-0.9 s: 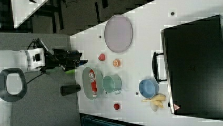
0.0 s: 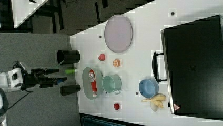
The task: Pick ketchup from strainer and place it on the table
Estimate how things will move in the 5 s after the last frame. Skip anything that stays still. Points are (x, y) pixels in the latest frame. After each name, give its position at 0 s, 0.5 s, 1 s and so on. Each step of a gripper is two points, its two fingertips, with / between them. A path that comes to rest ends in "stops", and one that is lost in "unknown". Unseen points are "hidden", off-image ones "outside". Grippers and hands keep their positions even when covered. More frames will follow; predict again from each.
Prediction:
red ketchup bottle: (94, 82) (94, 82) (94, 82) (94, 82) (94, 82) (93, 82) (80, 80) (65, 76) (83, 64) (100, 51) (114, 48)
black robot gripper: (67, 79)/(59, 71) (73, 83)/(66, 77) (78, 86)/(74, 84) (91, 84)/(87, 84) (93, 84)/(90, 83) (96, 83)/(92, 83) (85, 82)/(80, 81) (72, 79)/(67, 79) (90, 68)/(84, 67) (107, 57)/(101, 55) (120, 54)/(114, 52)

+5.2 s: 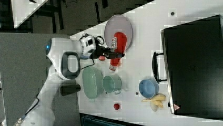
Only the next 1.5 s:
red ketchup bottle: (118, 50) (125, 61) (130, 70) (132, 72)
black robot gripper: (124, 55)/(118, 54) (131, 66)/(125, 64) (134, 72)/(126, 69) (124, 59)/(114, 55)

